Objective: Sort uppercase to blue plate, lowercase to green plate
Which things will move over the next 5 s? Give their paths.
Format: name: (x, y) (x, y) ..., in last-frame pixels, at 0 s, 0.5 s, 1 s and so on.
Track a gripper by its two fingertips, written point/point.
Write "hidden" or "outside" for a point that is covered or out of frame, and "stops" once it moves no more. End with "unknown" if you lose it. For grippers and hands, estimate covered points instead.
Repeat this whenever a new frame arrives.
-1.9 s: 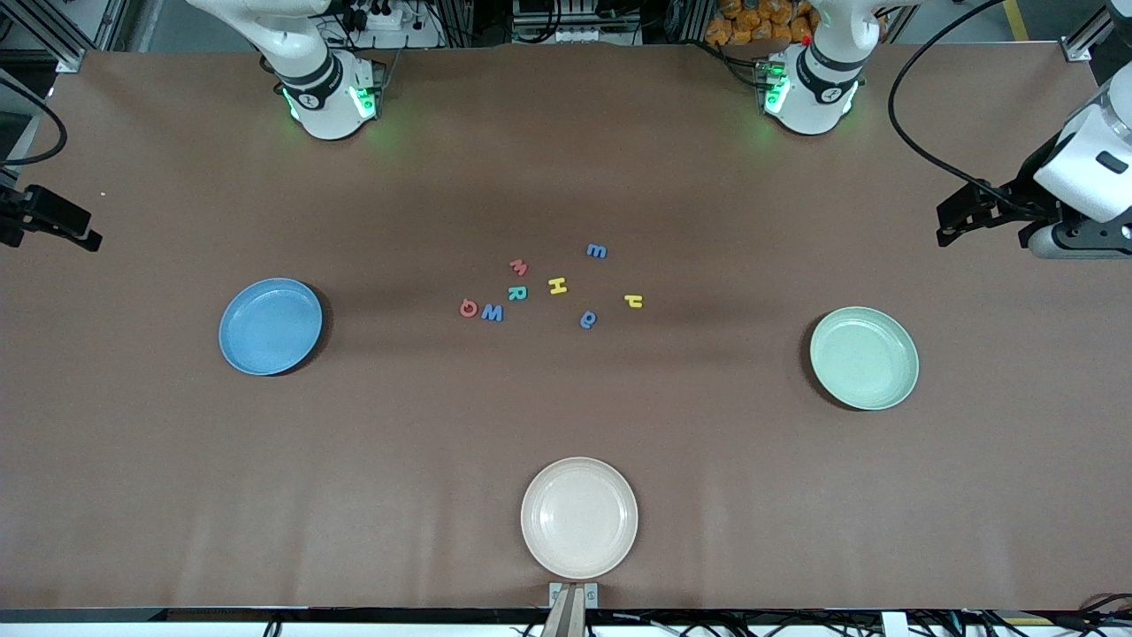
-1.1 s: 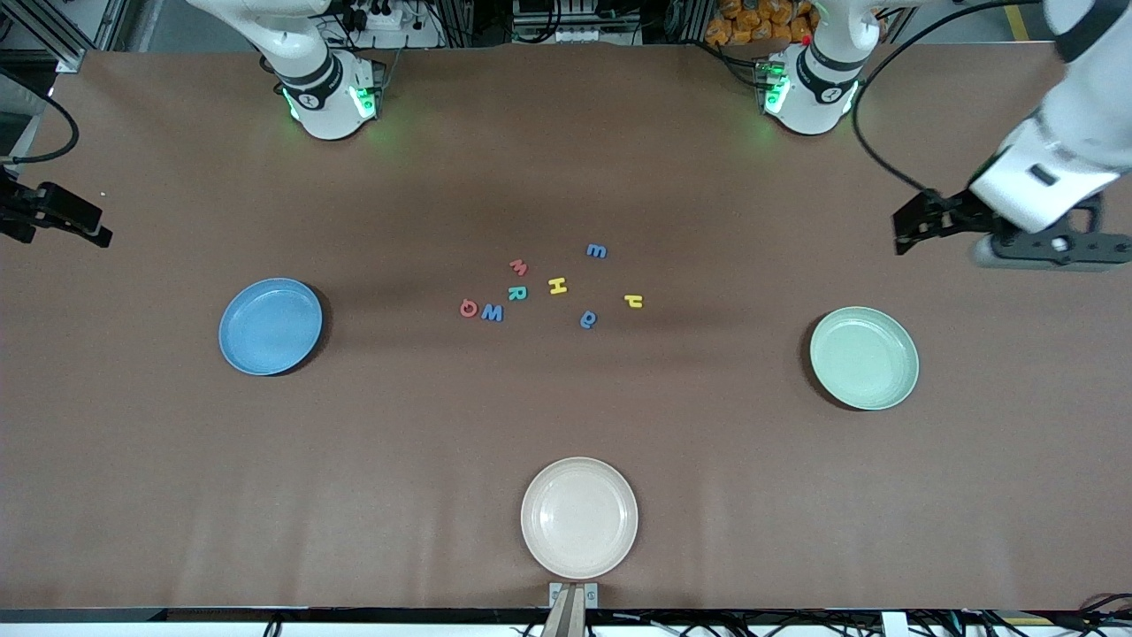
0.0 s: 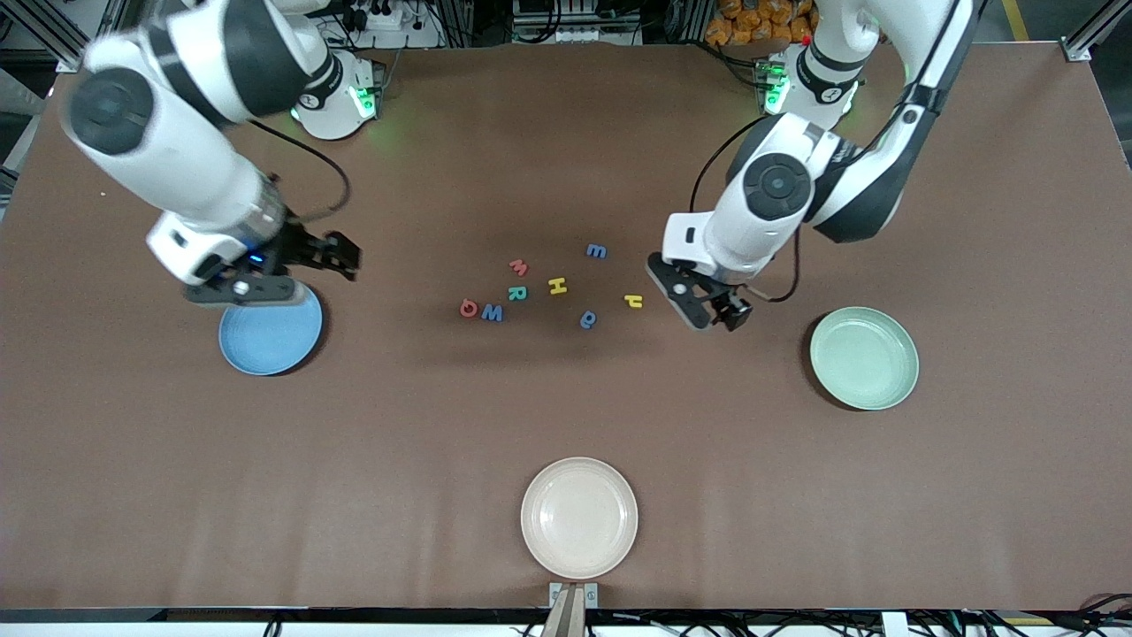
robot's left gripper: (682, 278)/(715, 320) (671, 286)/(681, 332) (651, 281)/(656, 324) (639, 281)/(639, 321) (636, 285)/(636, 322) (636, 288)/(635, 322) (637, 295)/(636, 320) (658, 323)/(659, 335) (790, 367)/(797, 379) (850, 353)/(863, 361) (836, 344)/(865, 357)
robot's right gripper: (289, 279)/(350, 277) (369, 330)/(420, 328) (419, 328)/(459, 328) (432, 320)/(468, 319) (440, 316)/(472, 315) (446, 313)/(478, 311) (451, 312)/(477, 311) (453, 311)/(477, 310) stops

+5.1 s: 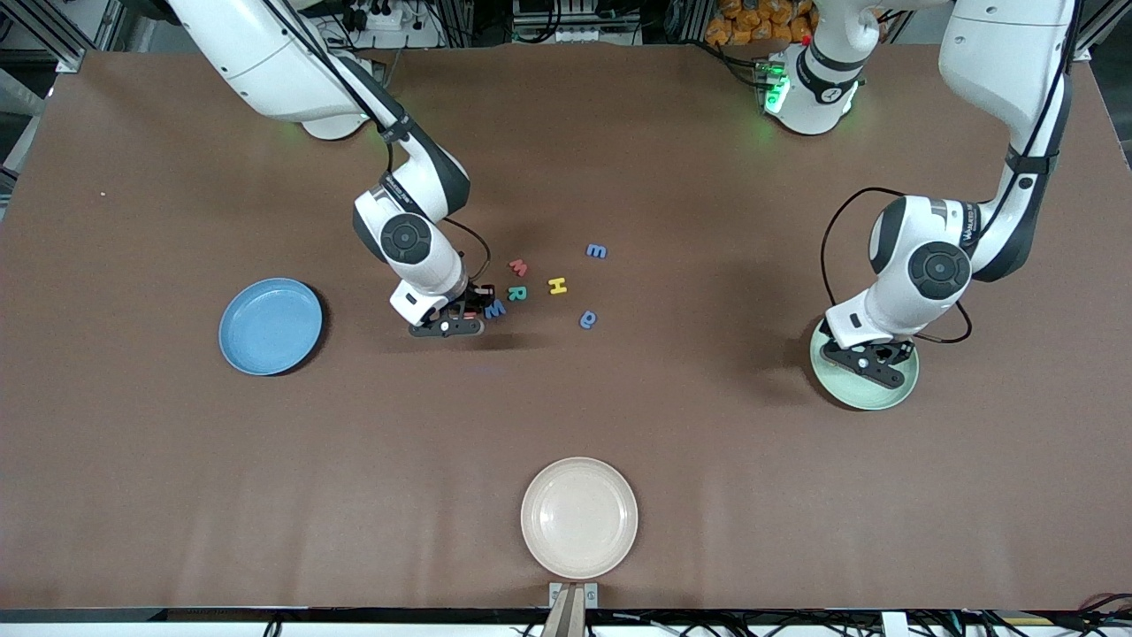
robot's left gripper: (833, 343)/(870, 358) (770, 337)/(821, 353) (670, 310)/(717, 326) (612, 279)/(652, 302) (581, 278)/(618, 303) (580, 294)/(617, 318) (577, 299)/(612, 323) (582, 308)/(608, 325) (589, 317)/(599, 323) (589, 323)/(599, 329) (686, 345)/(699, 352)
robot's right gripper: (460, 311)/(477, 310) (429, 331)/(446, 329) (329, 366)/(347, 360) (275, 352)/(292, 345) (293, 333)/(312, 326) (287, 338)/(314, 328) (363, 333)/(394, 327) (441, 329)/(471, 323) (473, 327)/(506, 319) stops

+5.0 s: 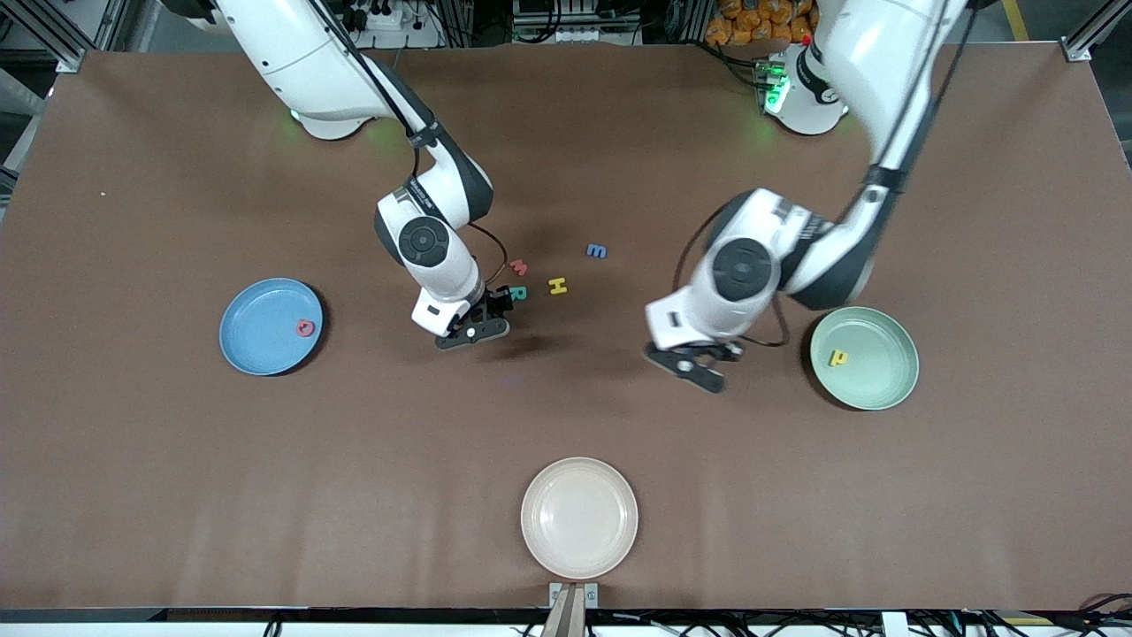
robot's left gripper: (691, 345)/(704, 352) (846, 348)/(859, 355) (860, 345)/(887, 357) (842, 346)/(891, 371) (844, 337)/(896, 363) (859, 317)/(914, 343) (865, 314)/(921, 340) (864, 311)/(922, 338) (811, 301)/(864, 332) (751, 283)/(794, 316) (653, 269)/(693, 301)
robot's right gripper: (468, 325)/(499, 316) (473, 324)/(504, 316) (479, 322)/(510, 313) (478, 322)/(508, 313) (478, 323)/(506, 314) (478, 322)/(504, 313) (476, 320)/(501, 311) (477, 319)/(498, 312) (478, 318)/(497, 312) (449, 336)/(468, 328) (364, 362)/(384, 351)

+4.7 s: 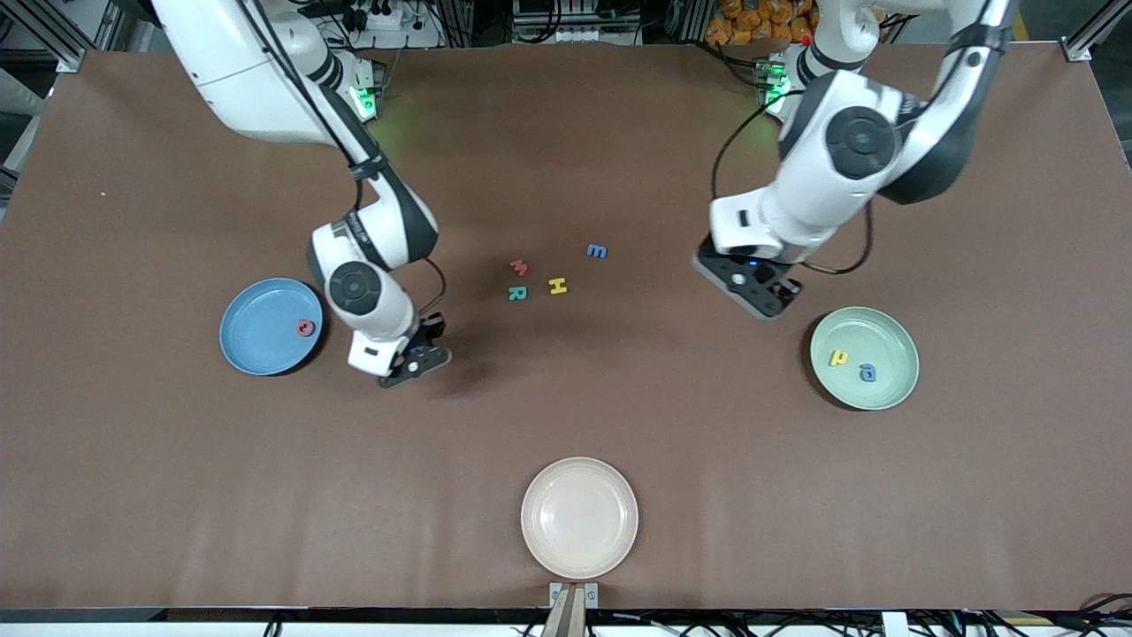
robot's left gripper: (712, 274)/(753, 307) (607, 259)/(644, 289) (536, 252)/(568, 281) (510, 251)/(539, 278) (504, 259)/(529, 282) (502, 251)/(525, 271) (507, 256)/(529, 275) (508, 262)/(522, 274) (555, 271)/(574, 280) (728, 331)/(752, 335) (846, 365)/(869, 370)
robot's right gripper: (410, 351)/(429, 343) (318, 369)/(337, 356) (247, 353)/(264, 339) (246, 350)/(271, 330) (273, 351)/(301, 336) (282, 350)/(311, 336) (299, 342)/(328, 331) (330, 329)/(359, 321) (373, 334)/(403, 328) (449, 313)/(478, 309) (491, 306)/(519, 303)

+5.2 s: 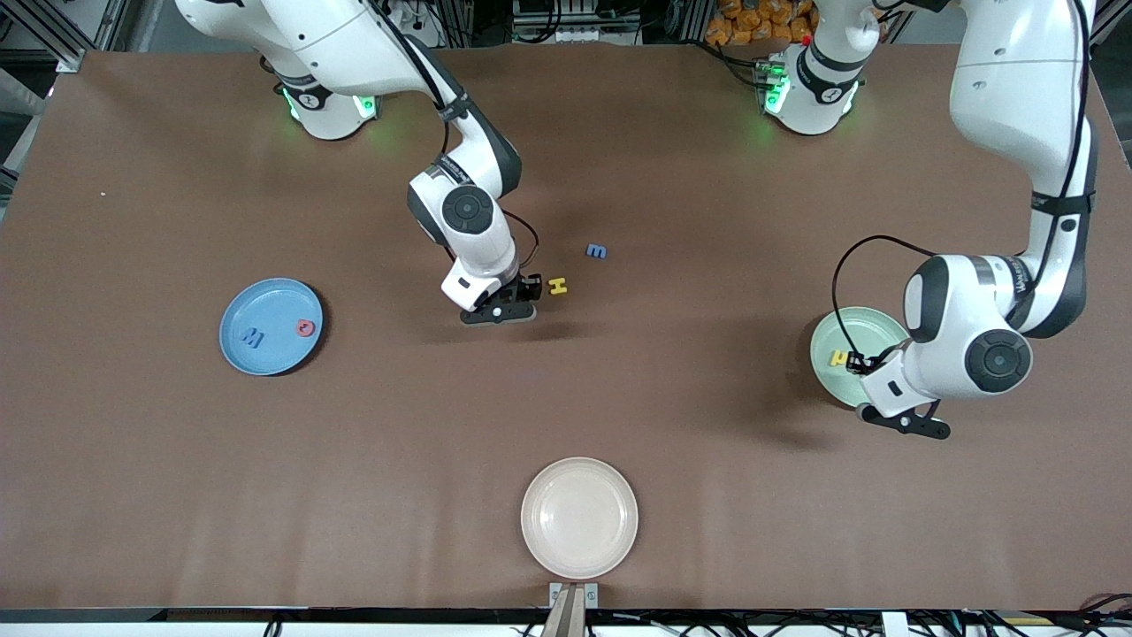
robot's left gripper: (858, 371)/(879, 375) (847, 368)/(881, 375) (785, 342)/(837, 354) (659, 285)/(707, 296) (607, 261)/(650, 271) (583, 233)/(624, 247) (585, 238)/(623, 256) (575, 247)/(614, 265) stops
robot's right gripper: (496, 309)/(524, 306) (502, 305)/(530, 302) (503, 301)/(530, 298) (506, 301)/(525, 298) (505, 301)/(523, 298) (452, 328)/(469, 323) (356, 343)/(373, 334) (262, 327)/(279, 318) (261, 315)/(286, 302) (287, 315)/(313, 302) (382, 298)/(409, 292)

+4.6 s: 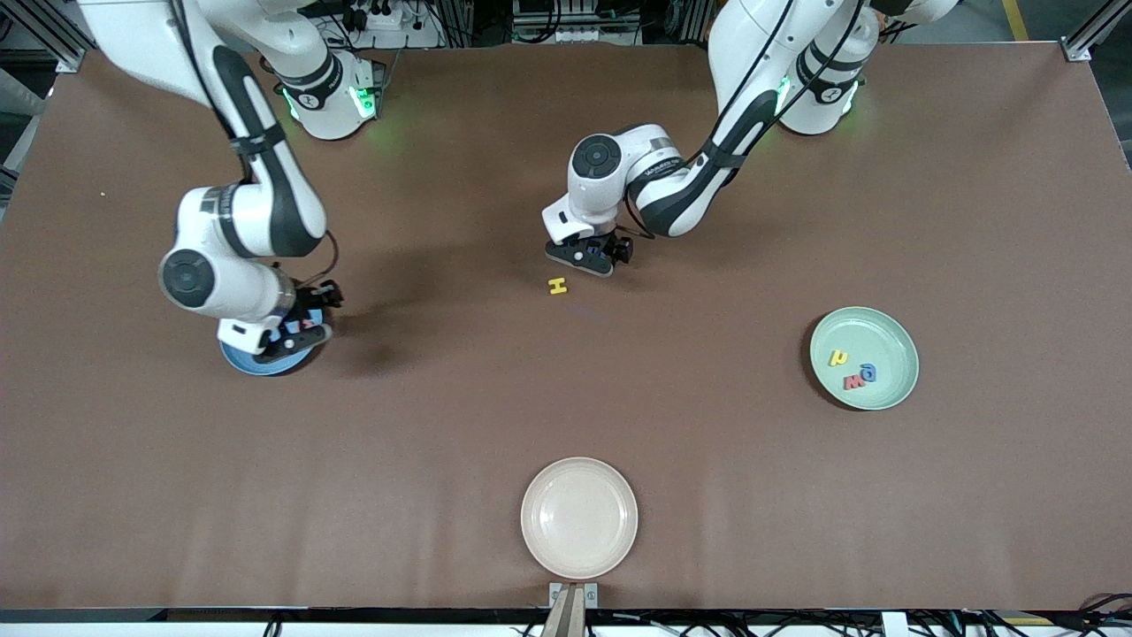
robot's left gripper: (574, 248)/(612, 262) (575, 249)/(609, 261) (579, 251)/(604, 260) (583, 252)/(600, 258) (594, 267)/(612, 273) (698, 330)/(718, 335) (794, 361)/(816, 364) (863, 364)/(885, 368) (871, 367)/(924, 375) (900, 347)/(964, 351) (953, 295)/(1025, 296)
robot's right gripper: (307, 314)/(334, 303) (411, 292)/(439, 288) (480, 276)/(506, 276) (509, 279)/(533, 283) (528, 280)/(550, 289) (543, 278)/(565, 288) (541, 282)/(563, 292) (543, 287)/(565, 298) stops

